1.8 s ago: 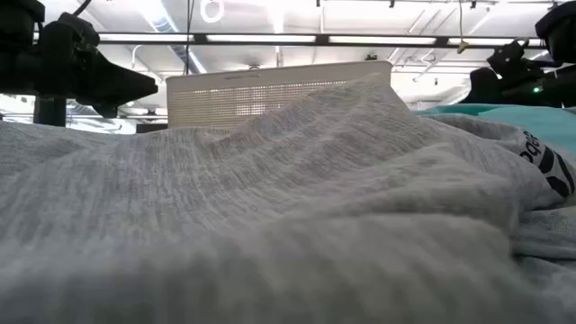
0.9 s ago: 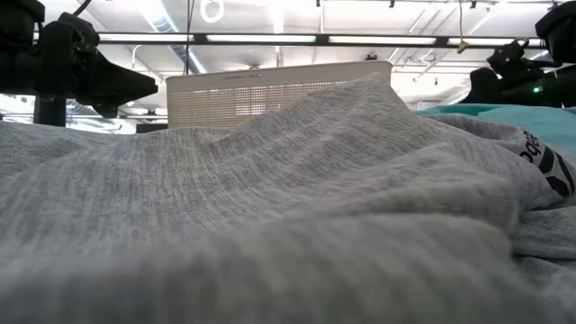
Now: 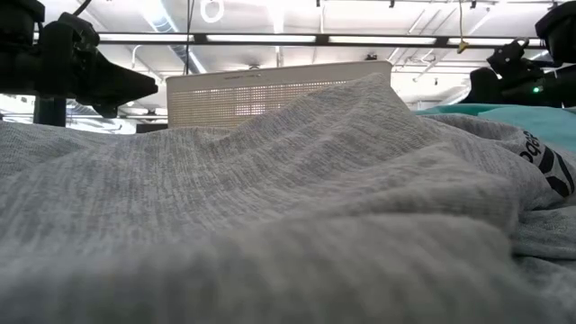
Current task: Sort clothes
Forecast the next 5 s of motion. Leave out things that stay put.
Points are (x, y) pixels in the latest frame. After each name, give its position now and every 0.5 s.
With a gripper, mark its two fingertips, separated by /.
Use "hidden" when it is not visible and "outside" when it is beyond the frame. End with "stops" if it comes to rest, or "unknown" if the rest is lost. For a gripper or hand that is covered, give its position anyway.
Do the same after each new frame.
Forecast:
robot's right gripper: (435, 118)/(442, 122) (435, 118)/(442, 122) (435, 118)/(442, 122) (435, 118)/(442, 122) (435, 118)/(442, 122) (432, 101)/(437, 108) (465, 19)/(466, 31) (529, 41)/(521, 58) outside/(569, 72) outside outside

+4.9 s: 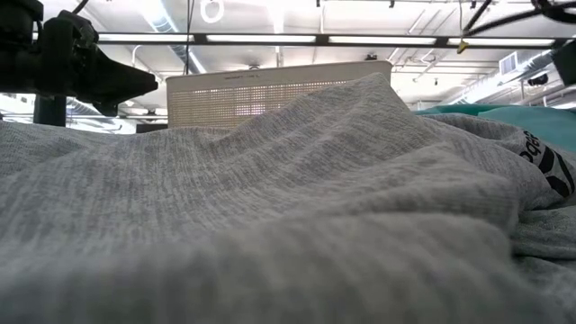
gray sock: hidden hidden hidden hidden (427, 23) (333, 39) hidden hidden hidden hidden hidden
robot's left gripper: (156, 85)/(154, 79) (156, 85)/(154, 79) (156, 85)/(154, 79) (156, 85)/(154, 79) (156, 85)/(154, 79) (156, 85)/(154, 79) (157, 81)/(154, 74) (156, 52)/(152, 43) (184, 121)/(178, 117) (174, 190)/(168, 192) (210, 106)/(210, 106)
robot's right gripper: outside outside outside outside outside (329, 10)/(329, 10) (315, 73)/(317, 73) (342, 44)/(346, 46) (409, 16)/(411, 21) (464, 29)/(465, 36) (470, 75)/(469, 86)

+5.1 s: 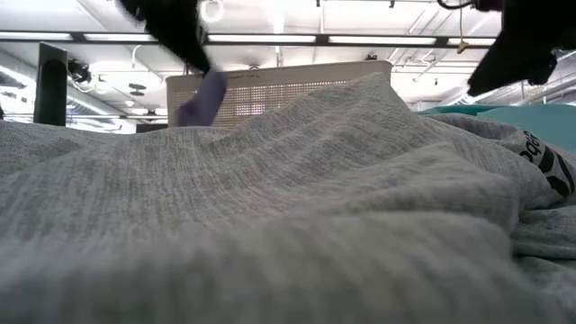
purple sock: (203, 103) (264, 18) hidden hidden hidden hidden hidden hidden hidden hidden hidden
black garment with white tag: hidden hidden hidden hidden hidden hidden hidden hidden (203, 83) (219, 55) (241, 34)
robot's left gripper: (218, 79)/(218, 78) outside (265, 27)/(267, 26) (255, 39)/(258, 37) (255, 33)/(257, 30) (219, 24)/(217, 18) (157, 143)/(158, 139) (133, 209)/(136, 208) (186, 102)/(186, 102) outside outside
robot's right gripper: (469, 87)/(469, 96) (459, 112)/(461, 119) (446, 88)/(446, 98) (449, 90)/(448, 99) stops

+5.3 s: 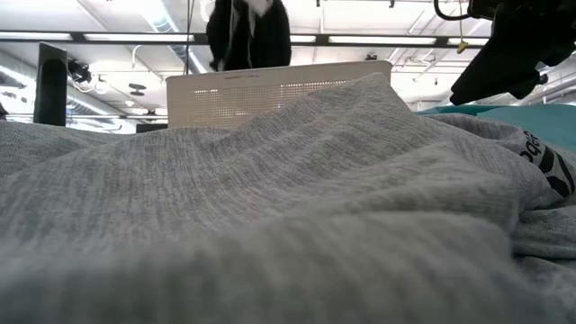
black sock: hidden hidden hidden hidden hidden hidden (212, 47) (241, 41) (269, 35) hidden hidden
robot's left gripper: outside (233, 17)/(237, 14) (210, 4)/outside (147, 82)/(134, 67) (80, 175)/(49, 163) (104, 244)/(80, 250) (156, 91)/(156, 91) (242, 1)/(242, 1) (255, 28)/(257, 25) (252, 21)/(253, 13) (201, 4)/outside
robot's right gripper: (453, 92)/(451, 102) (452, 90)/(451, 100) (452, 89)/(451, 99) (451, 88)/(450, 98) (450, 87)/(448, 97) (453, 88)/(451, 98) (453, 88)/(451, 98) (446, 90)/(445, 100) (448, 93)/(446, 102) (411, 70)/(411, 74) (442, 87)/(441, 88)

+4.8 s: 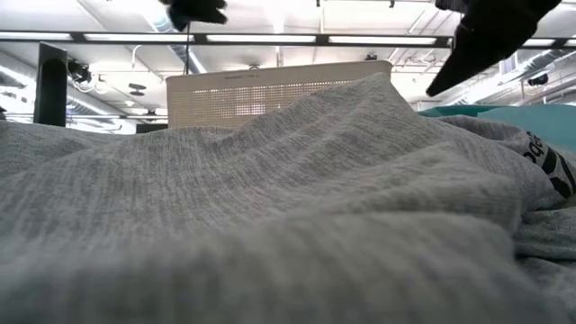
teal shirt: (517, 128) (519, 127) (526, 123) (491, 87) (413, 35) (329, 20) (300, 45) (308, 86) hidden hidden hidden
robot's left gripper: (227, 20)/(226, 7) outside (171, 19)/(171, 5) (171, 49)/(173, 36) (174, 70)/(176, 56) (174, 69)/(176, 56) (174, 69)/(176, 56) (174, 66)/(177, 53) stops
robot's right gripper: (428, 92)/(428, 93) (469, 118)/(468, 115) (466, 180)/(468, 181) (453, 63)/(453, 64) outside outside outside (295, 70)/(299, 74) (351, 33)/(358, 43) (421, 40)/(421, 53) (404, 178)/(409, 181)

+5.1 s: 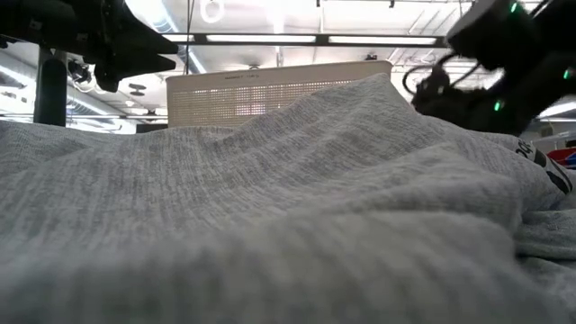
gray shirt: (301, 212) (301, 212) (301, 212) (301, 212) (301, 212) (301, 212) (301, 212) (299, 213) (303, 184) (308, 148) (321, 40)
black sock with thin stripes: hidden hidden (369, 62) (317, 17) hidden hidden hidden hidden hidden hidden hidden
robot's left gripper: (175, 63)/(177, 49) (175, 64)/(177, 50) (175, 64)/(177, 49) (177, 59)/(177, 43) (187, 45)/(183, 24) (240, 52)/(236, 32) (277, 85)/(278, 62) (291, 154)/(290, 137) (307, 229)/(309, 230) (322, 15)/(322, 13) outside
robot's right gripper: (396, 192)/(402, 194) (394, 201)/(394, 201) (379, 20)/(379, 20) (345, 0)/(346, 1) (336, 32)/(343, 38) outside/(409, 10) outside/(460, 15) outside/(514, 12) outside/(574, 50) outside outside

